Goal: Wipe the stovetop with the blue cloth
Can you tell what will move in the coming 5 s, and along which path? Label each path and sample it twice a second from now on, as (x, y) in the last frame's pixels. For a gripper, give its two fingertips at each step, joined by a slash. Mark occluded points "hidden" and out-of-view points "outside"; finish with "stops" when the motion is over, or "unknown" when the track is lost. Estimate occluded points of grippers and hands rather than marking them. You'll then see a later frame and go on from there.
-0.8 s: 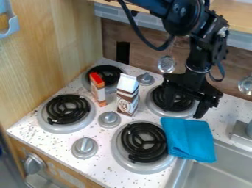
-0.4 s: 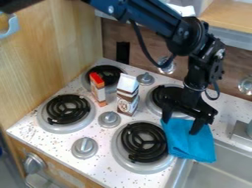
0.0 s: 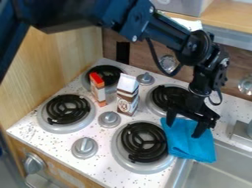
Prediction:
blue cloth: (189, 139) (186, 139) (184, 140) (181, 140) (167, 135) (150, 129) (155, 129) (160, 129) (160, 129) (162, 129) (154, 123)
brown and white milk carton: (128, 95) (128, 95) (128, 95) (128, 95) (128, 95) (128, 95) (128, 95) (128, 95) (128, 95) (128, 95) (121, 93)
black robot gripper: (169, 126)/(195, 137) (162, 128)/(187, 140) (155, 131)/(180, 142) (148, 134)/(173, 145) (132, 136)/(156, 144) (113, 137)/(137, 143) (93, 139)/(117, 147) (95, 132)/(121, 141) (132, 119)/(156, 128) (143, 122)/(166, 131) (138, 117)/(160, 124)

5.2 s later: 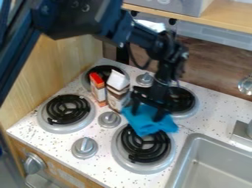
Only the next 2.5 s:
blue cloth: (149, 119) (130, 115) (134, 116) (165, 127) (170, 127) (165, 127)
brown and white milk carton: (118, 92) (111, 85) stops
black robot gripper: (133, 114)/(156, 121) (114, 111)/(137, 116) (119, 113)/(141, 116) (150, 122)/(173, 130) (154, 122)/(177, 131) (150, 120)/(173, 130)

